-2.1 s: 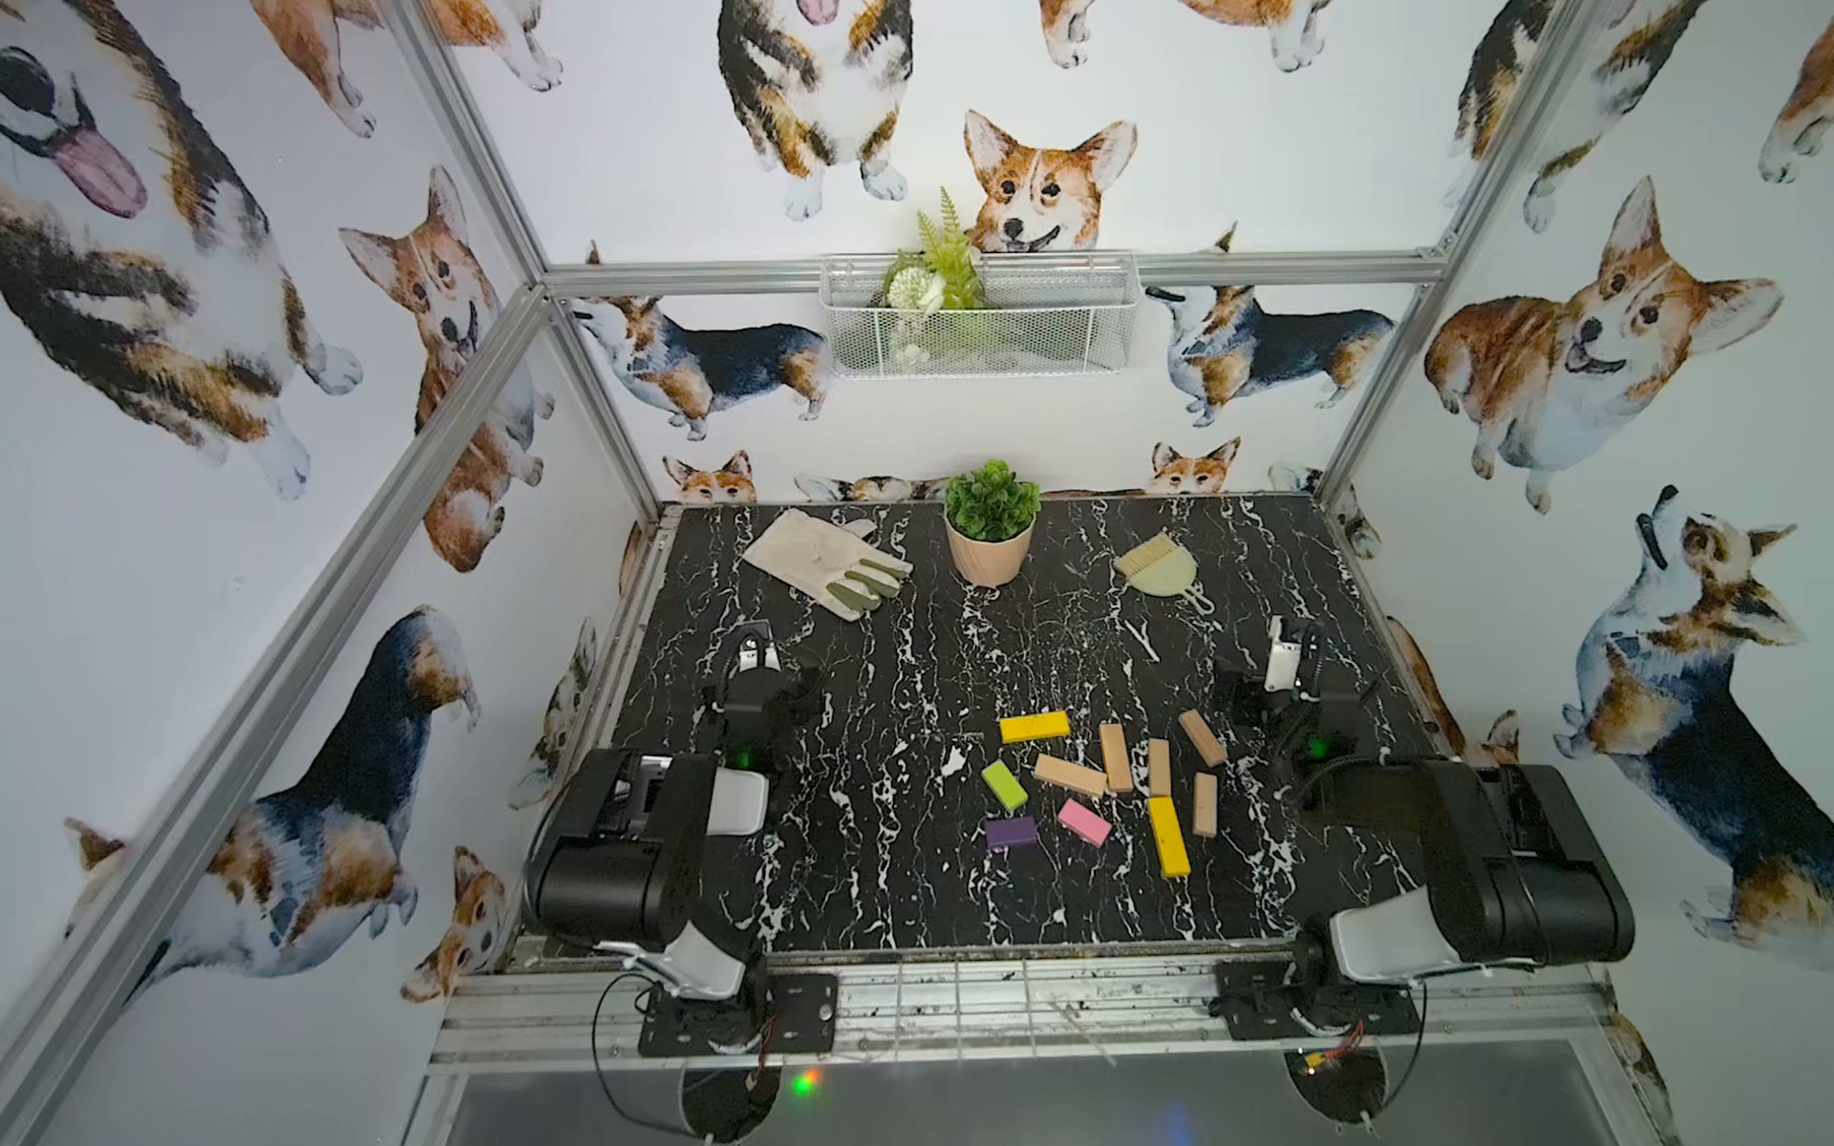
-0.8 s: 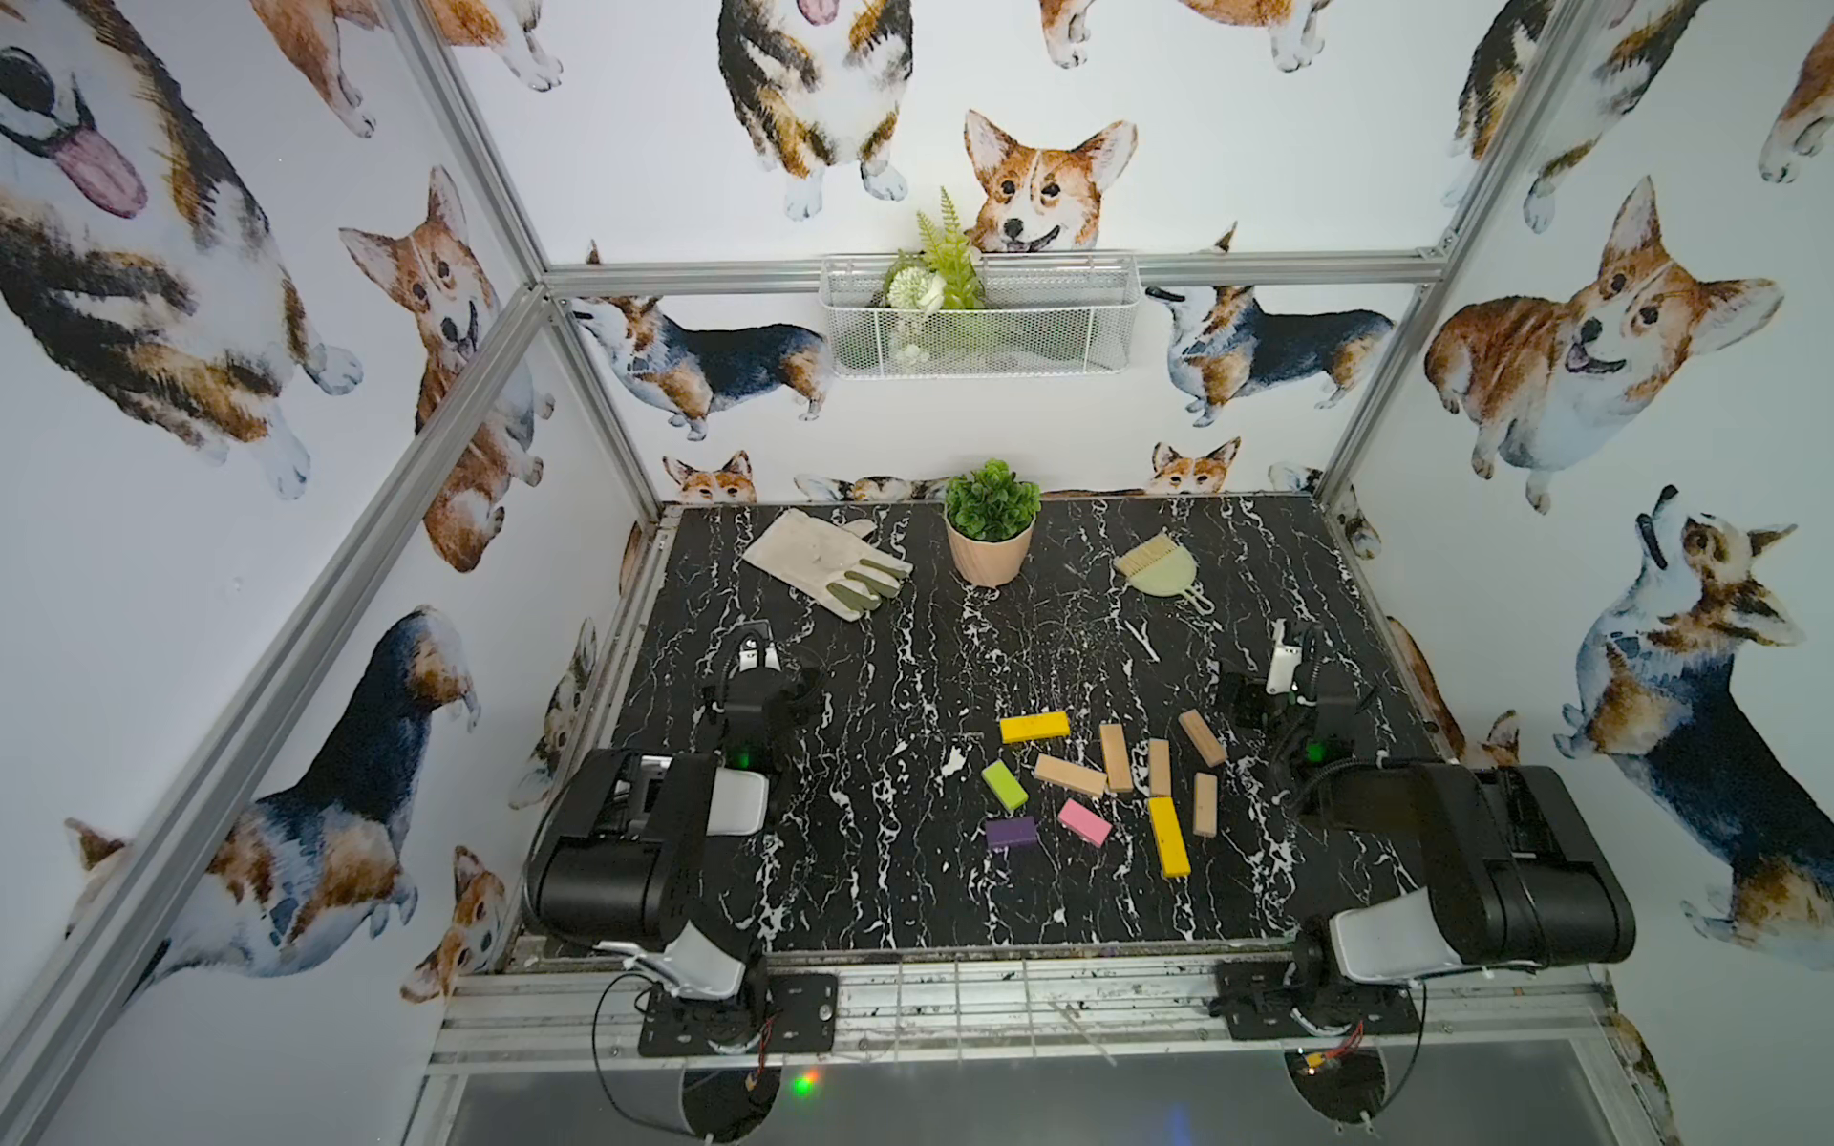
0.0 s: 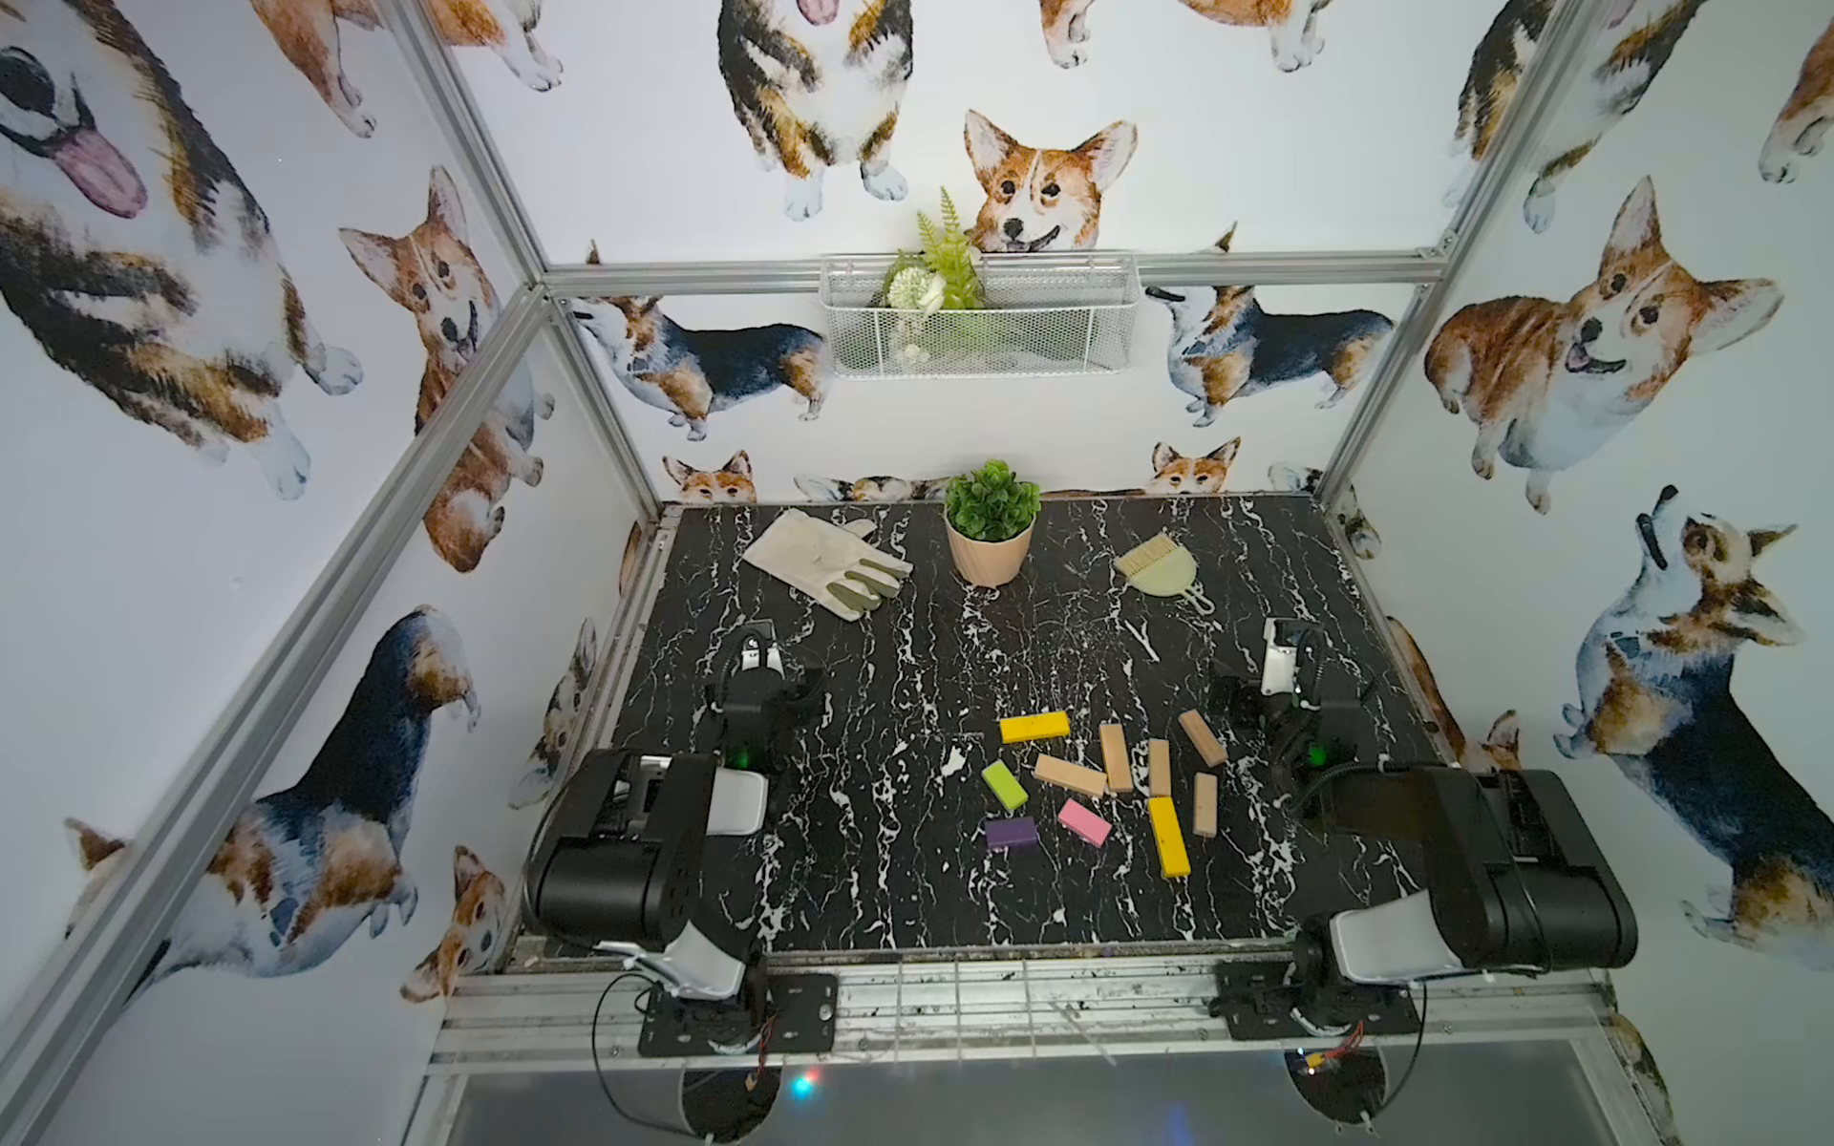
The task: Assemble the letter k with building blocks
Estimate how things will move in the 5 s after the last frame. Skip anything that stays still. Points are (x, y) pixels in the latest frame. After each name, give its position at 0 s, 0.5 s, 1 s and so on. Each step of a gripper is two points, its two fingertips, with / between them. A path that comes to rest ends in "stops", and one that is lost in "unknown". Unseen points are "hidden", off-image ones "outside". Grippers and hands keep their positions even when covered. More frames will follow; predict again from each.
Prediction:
left gripper: (754, 627)/(768, 627) (756, 625)/(770, 625) (758, 623)/(773, 623) (759, 621)/(773, 621) (757, 620)/(772, 620) (766, 610)/(778, 615) (789, 589)/(796, 606) (794, 647)/(799, 670) (799, 662)/(805, 685) (805, 650)/(811, 673) (805, 645)/(811, 665)
right gripper: (1267, 625)/(1284, 625) (1273, 623)/(1290, 623) (1278, 622)/(1296, 622) (1272, 590)/(1290, 590) (1258, 536)/(1277, 536) (1186, 561)/(1209, 558) (1026, 702)/(1056, 692) (991, 776)/(1026, 762) (986, 788)/(1023, 774) stops

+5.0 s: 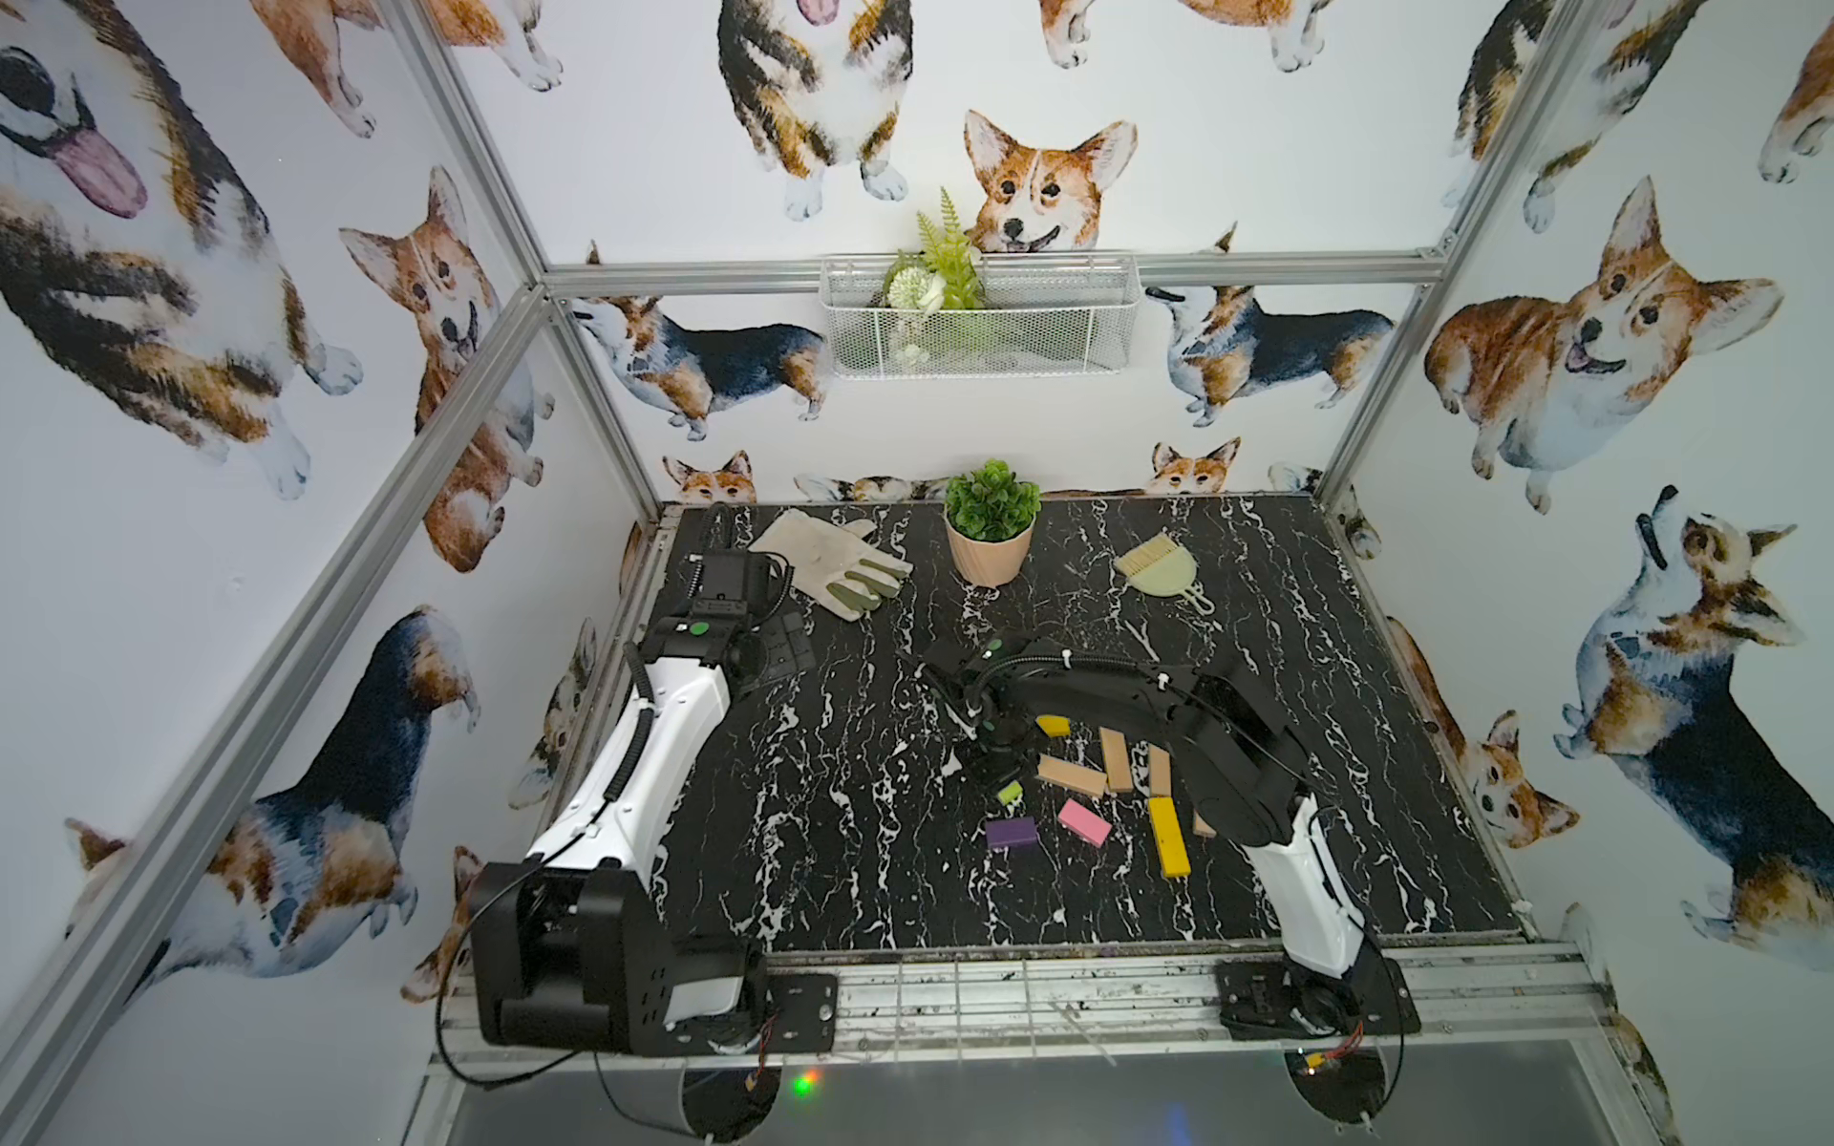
green block: (1003, 782) (969, 699) (963, 697) (957, 694) (954, 693) (954, 693) (954, 693) (954, 693) (954, 693) (954, 693) hidden
left gripper: (805, 645)/(811, 665) (805, 645)/(811, 665) (805, 645)/(811, 665) (805, 645)/(811, 665) (807, 646)/(812, 667) (852, 687)/(867, 704) (947, 784)/(977, 786) (999, 848)/(1024, 834) (1005, 848)/(1014, 819) (998, 825)/(1006, 807) (965, 780)/(987, 777)
right gripper: (989, 785)/(1014, 774) (954, 699)/(983, 696) (948, 697)/(977, 695) (942, 694)/(971, 694) (936, 688)/(971, 688) (1006, 666)/(1041, 665) (1151, 670)/(1182, 674) (1207, 692)/(1236, 707) stops

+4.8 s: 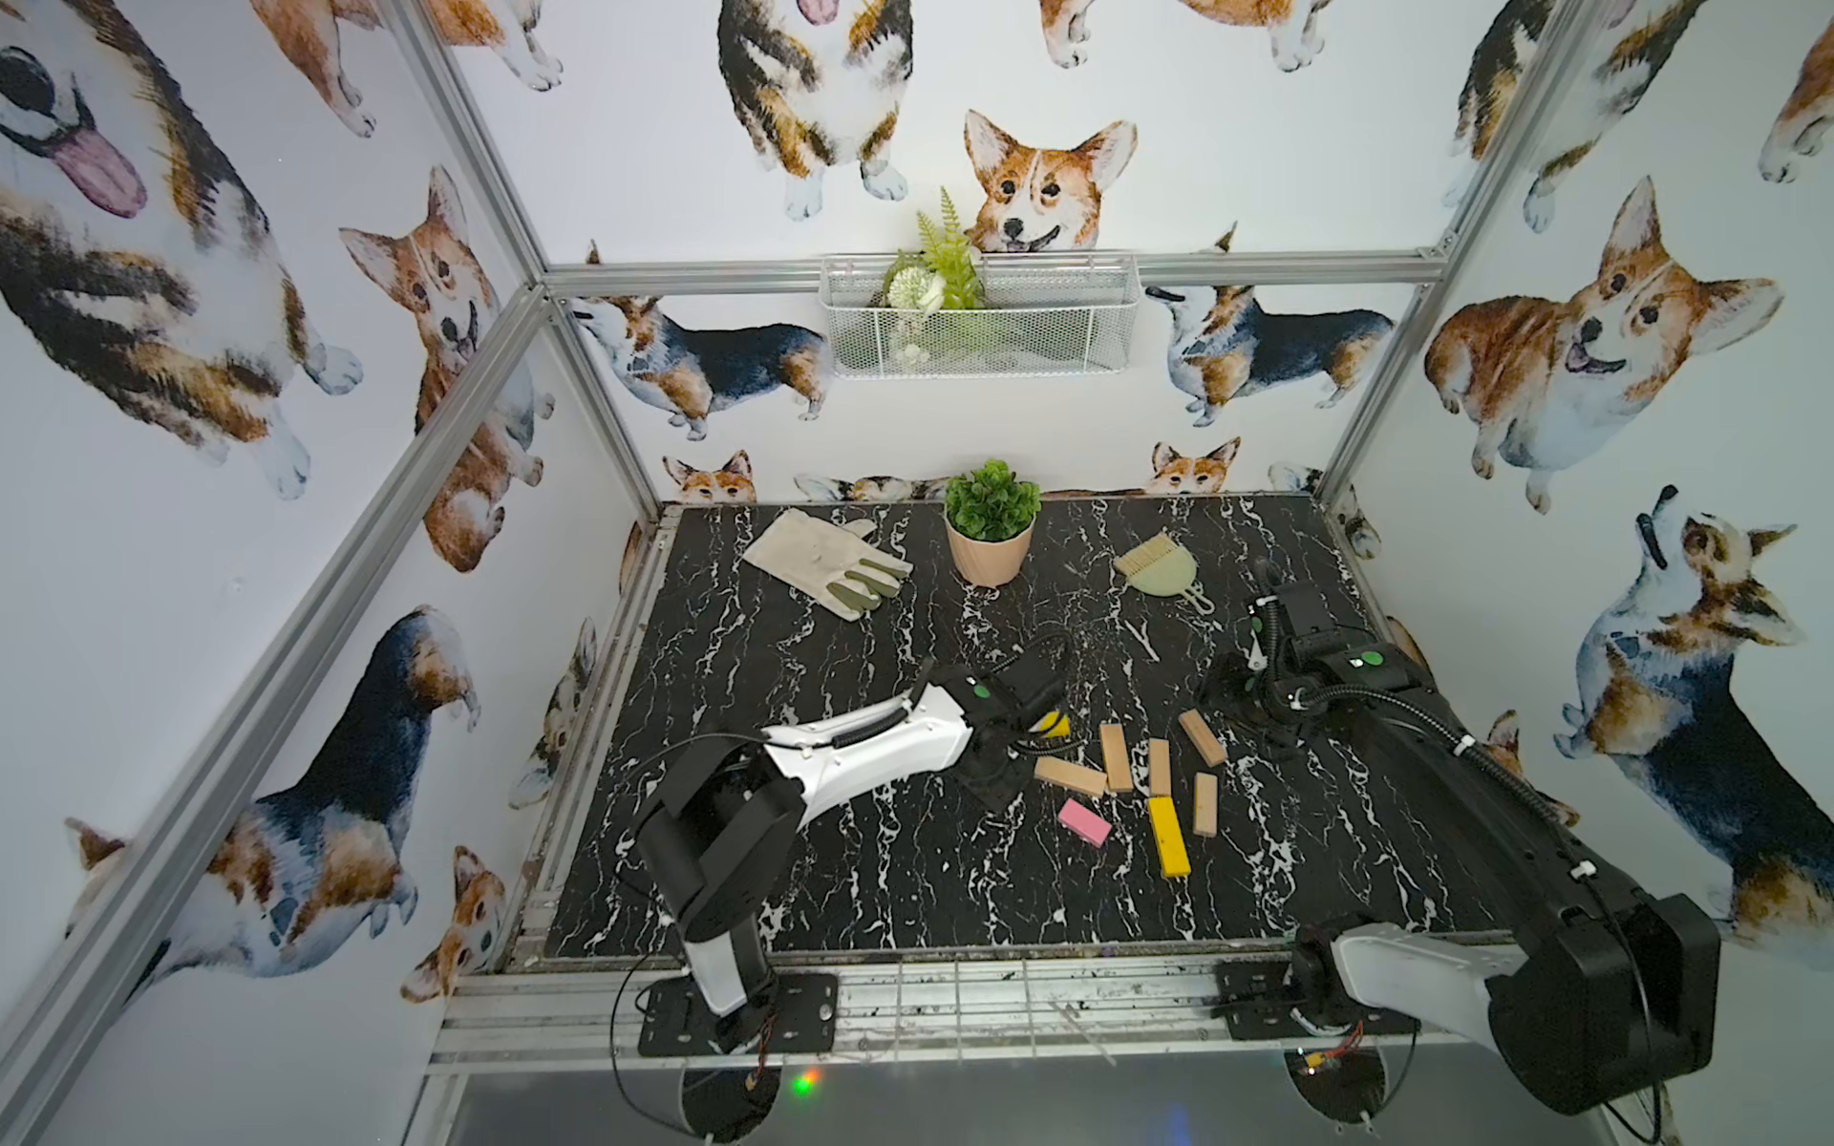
left gripper: (980, 799)/(1000, 791) (943, 751)/(969, 756) (937, 745)/(966, 751) (937, 739)/(966, 742) (934, 736)/(963, 736) (934, 736)/(963, 736) (937, 733)/(966, 733) (940, 727)/(969, 727) (940, 725)/(969, 725) (938, 712)/(973, 713) (896, 680)/(933, 682)
right gripper: (1209, 705)/(1238, 722) (1198, 702)/(1226, 719) (1189, 702)/(1218, 719) (1183, 702)/(1212, 719) (1175, 702)/(1203, 719) (1173, 702)/(1201, 719) (1171, 703)/(1199, 721) (1169, 705)/(1198, 722) (1167, 705)/(1196, 722) (1135, 736)/(1165, 737) (1091, 782)/(1123, 768)

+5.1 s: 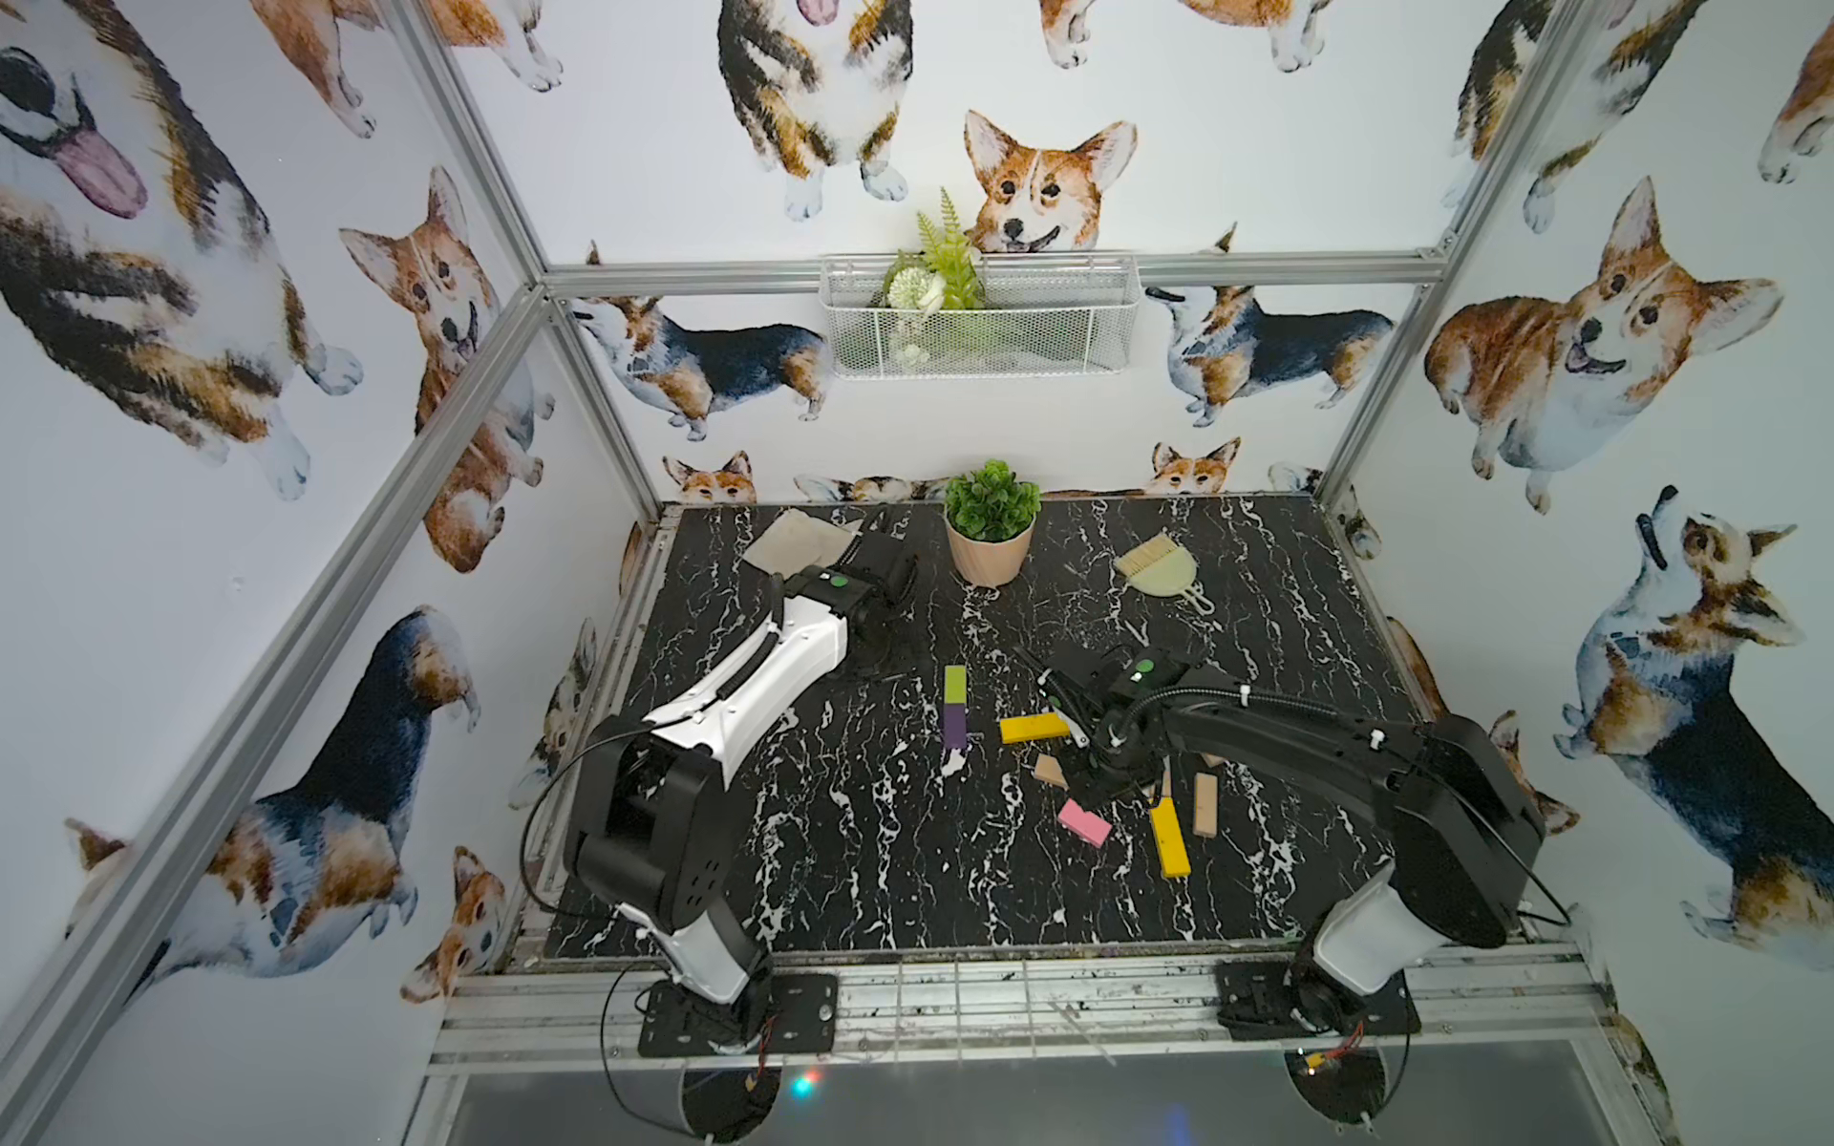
pink block: (1083, 822) (1083, 822) (1083, 823) (1083, 825) (1016, 783) (961, 774) stops
left gripper: (868, 665)/(903, 668) (820, 692)/(854, 690) (817, 696)/(851, 693) (817, 696)/(851, 693) (782, 693)/(816, 687) (779, 705)/(814, 696) (779, 705)/(814, 696) (779, 705)/(814, 696) (779, 705)/(814, 696) (779, 705)/(814, 696) (833, 689)/(867, 685)
right gripper: (1077, 796)/(1109, 782) (1066, 820)/(1097, 802) (1067, 828)/(1096, 809) (1069, 828)/(1092, 811) (1001, 782)/(1030, 774) (947, 767)/(976, 765) (939, 765)/(967, 765) (937, 765)/(966, 765) (938, 764)/(967, 764) (937, 761)/(971, 761) (992, 734)/(1028, 738)

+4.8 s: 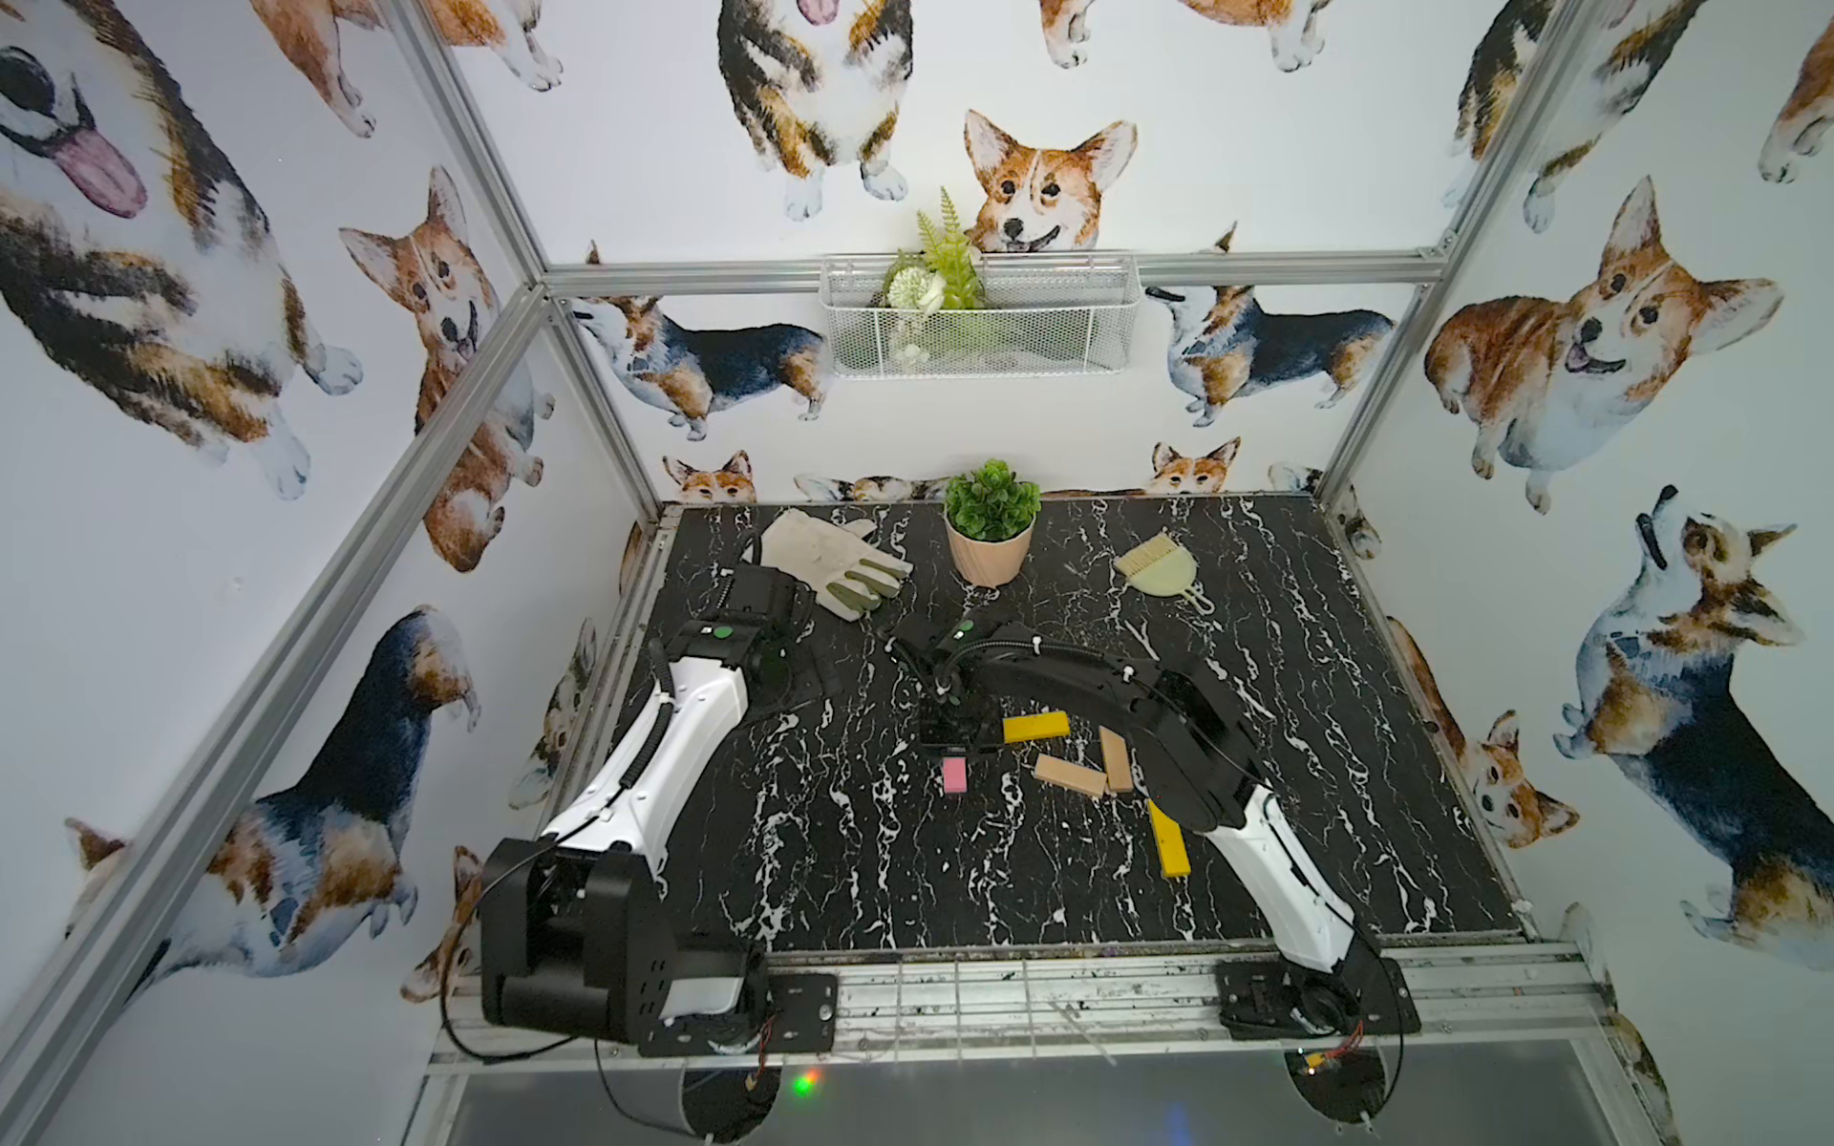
yellow block: (1035, 728) (1035, 728) (1035, 728) (1035, 728) (1035, 728) (1027, 721) (1025, 718) (1024, 717) (1023, 716) (1022, 712) (1008, 699)
left gripper: (779, 705)/(814, 696) (894, 670)/(928, 672) (961, 668)/(990, 680) (996, 688)/(1017, 709) (1032, 708)/(1043, 739) (1020, 710)/(1038, 730) (1016, 710)/(1036, 727) (1015, 709)/(1035, 726) (1014, 707)/(1035, 724) (1013, 703)/(1033, 721) (1000, 690)/(1020, 708)
right gripper: (934, 759)/(974, 759) (1059, 706)/(1089, 714) (1131, 695)/(1156, 708) (1169, 711)/(1191, 728) (1206, 728)/(1226, 748) stops

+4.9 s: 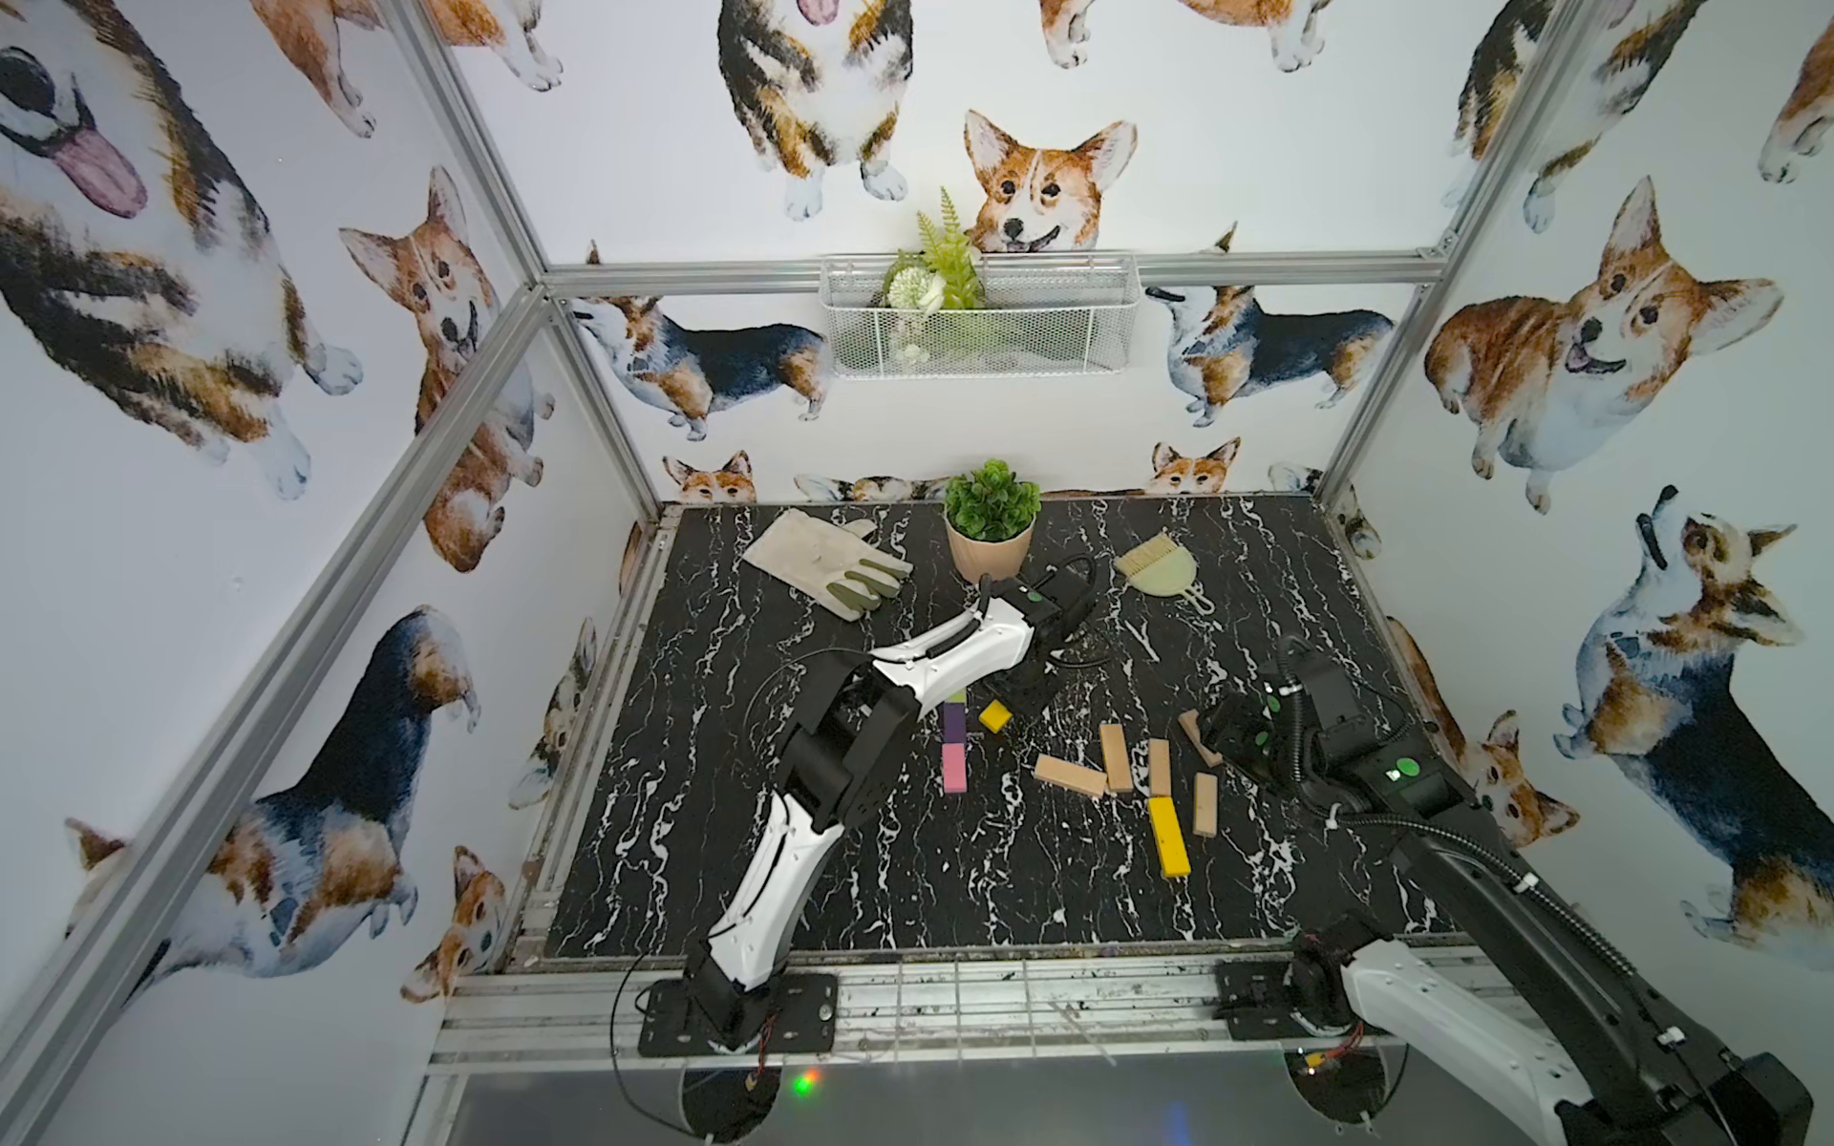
plain wooden block: (1069, 776) (1069, 776) (1069, 776) (1069, 776) (1069, 776) (1069, 776) (1069, 776) (1069, 776) (1069, 775) (1043, 764) (1006, 749)
left gripper: (1000, 690)/(1020, 708) (996, 690)/(1016, 708) (992, 688)/(1012, 705) (989, 685)/(1009, 702) (982, 680)/(1011, 704) (978, 640)/(1012, 659) (888, 661)/(924, 665) (828, 679)/(865, 673) stops
right gripper: (1198, 728)/(1218, 748) (1196, 728)/(1216, 748) (1194, 728)/(1214, 748) (1192, 728)/(1212, 748) (1192, 728)/(1212, 748) (1153, 723)/(1182, 723) (1095, 763)/(1123, 744) (1061, 789)/(1086, 761) (1059, 785)/(1082, 761) (1035, 774)/(1055, 754) (998, 761)/(1018, 741)

